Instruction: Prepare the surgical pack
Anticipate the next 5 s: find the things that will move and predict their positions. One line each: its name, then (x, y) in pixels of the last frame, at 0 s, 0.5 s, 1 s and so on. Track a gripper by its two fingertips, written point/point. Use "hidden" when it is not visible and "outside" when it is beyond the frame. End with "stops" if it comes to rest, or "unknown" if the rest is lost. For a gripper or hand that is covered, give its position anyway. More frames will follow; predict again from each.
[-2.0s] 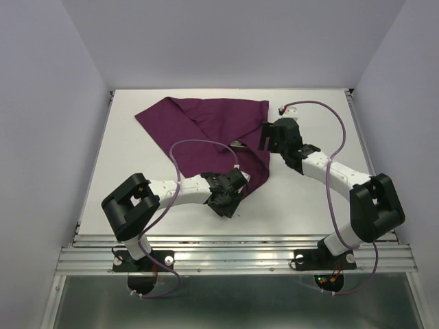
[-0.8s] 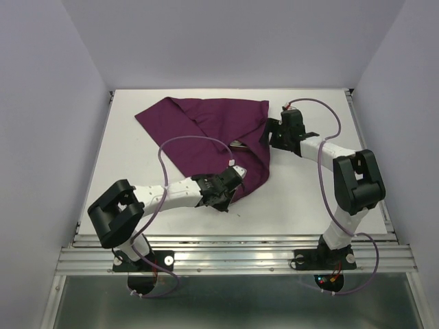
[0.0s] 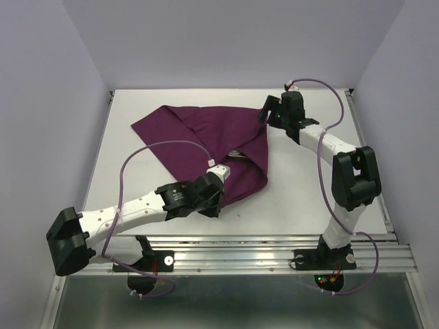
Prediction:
metal instrument tray: (233, 152) (231, 158) (230, 163) hidden hidden hidden hidden hidden hidden hidden hidden
left gripper: (213, 217)/(217, 217) (212, 218)/(216, 218) (213, 207)/(218, 205) (213, 166)/(217, 165) (226, 143)/(230, 142) (232, 133)/(236, 131) (233, 132)/(239, 130) (232, 126)/(242, 126) (229, 115)/(240, 114) (215, 116)/(227, 114) (200, 161)/(210, 160)
right gripper: (260, 121)/(270, 125) (250, 107)/(258, 111) (245, 114)/(254, 117) (246, 124)/(254, 127) (245, 128)/(252, 131) (245, 128)/(252, 131) (244, 129)/(252, 132) (244, 131)/(252, 134) (246, 132)/(256, 133) (261, 128)/(271, 130) (237, 169)/(247, 172)

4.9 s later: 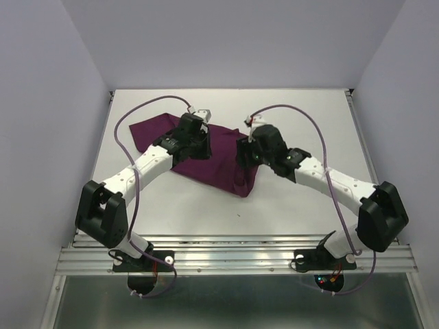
left gripper: (200, 159)/(210, 158) (203, 169)/(212, 168) (204, 171)/(213, 171) (206, 174)/(213, 173) (208, 176)/(215, 176) (206, 175)/(213, 175) (199, 161)/(210, 160) (173, 161)/(186, 156) (154, 166)/(171, 156) (148, 166)/(168, 155) (150, 164)/(166, 157)
right gripper: (238, 163)/(248, 167) (234, 192)/(245, 191) (242, 195)/(248, 196) (248, 193)/(252, 194) (253, 193)/(258, 194) (254, 192)/(259, 193) (252, 188)/(261, 189) (253, 193)/(264, 195) (254, 192)/(262, 193) (254, 182)/(261, 183) (252, 173)/(261, 174)

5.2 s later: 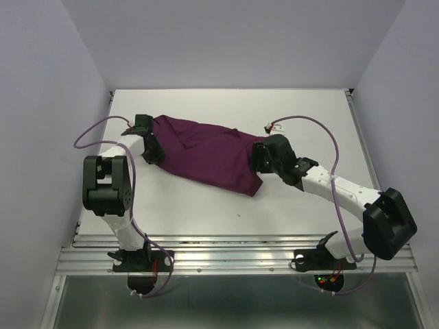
purple surgical drape: (203, 153) (203, 153) (202, 152) (201, 153) (197, 155) (195, 155) stops
left gripper: (152, 164)/(163, 159) (151, 163)/(161, 159) (148, 160)/(159, 154) (147, 165)/(159, 158) (146, 175)/(158, 169) (153, 159)/(168, 153) (165, 164)/(180, 159) (163, 162)/(176, 156) (152, 160)/(166, 155) (150, 167)/(164, 161) (149, 169)/(162, 161)
right gripper: (251, 171)/(261, 172) (242, 162)/(252, 166) (237, 159)/(246, 163) (238, 156)/(245, 160) (231, 152)/(238, 156) (230, 152)/(238, 156) (230, 152)/(237, 156) (229, 152)/(237, 156) (228, 152)/(236, 156) (226, 151)/(235, 155) (224, 149)/(233, 153)

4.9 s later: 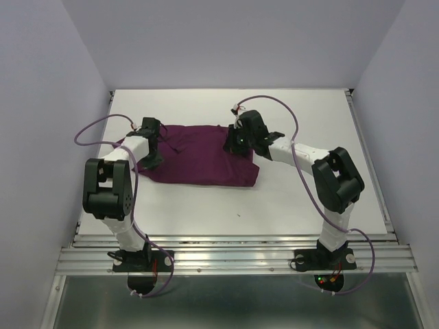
left gripper: (150, 169)/(163, 161) (144, 172)/(158, 163) (139, 174)/(155, 164) (145, 173)/(159, 163) (156, 166)/(168, 158) (157, 156)/(169, 149) (160, 152)/(171, 145) (169, 151)/(180, 145) (179, 139)/(188, 135) (186, 139)/(195, 136) (188, 142)/(197, 139)
right gripper: (225, 149)/(234, 154) (222, 145)/(231, 149) (219, 141)/(231, 143) (228, 143)/(240, 146) (242, 151)/(249, 156) (241, 146)/(247, 151) (243, 138)/(249, 142) (242, 123)/(248, 127) (241, 122)/(247, 126) (241, 125)/(247, 129) (244, 127)/(249, 130)

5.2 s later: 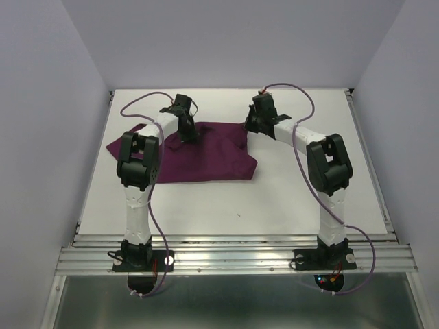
left gripper: (189, 143)/(197, 139) (189, 143)/(197, 140) (185, 143)/(193, 140) (165, 140)/(174, 135) (153, 141)/(163, 134) (174, 154)/(183, 149) (190, 167)/(199, 163) (190, 172)/(199, 168) (190, 154)/(199, 150) (189, 124)/(198, 120) (195, 126)/(204, 123)
right gripper: (245, 127)/(250, 131) (249, 130)/(254, 134) (250, 135)/(256, 139) (243, 153)/(250, 158) (236, 164)/(245, 170) (235, 154)/(244, 160) (234, 145)/(243, 152) (235, 147)/(245, 154) (238, 149)/(247, 156) (241, 149)/(249, 157) (243, 152)/(251, 158)

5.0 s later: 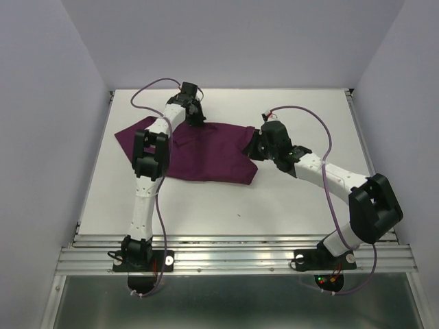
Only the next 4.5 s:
purple surgical drape: (193, 149) (193, 149) (193, 149) (193, 149) (193, 149) (196, 148) (204, 149) (214, 148) (221, 146) (224, 144)
left gripper: (195, 126)/(204, 123) (194, 116)/(204, 112) (124, 135)/(137, 125) (124, 144)/(133, 137) (128, 144)/(135, 138) (141, 132)/(146, 128) (170, 116)/(174, 113) (203, 115)/(207, 111) (229, 118)/(234, 113) (246, 118)/(251, 114)
right gripper: (243, 152)/(251, 158) (243, 152)/(251, 158) (242, 151)/(250, 158) (242, 151)/(251, 159) (242, 151)/(251, 159) (250, 151)/(257, 158) (259, 153)/(265, 158) (255, 155)/(261, 158) (251, 154)/(258, 157) (249, 154)/(256, 158)

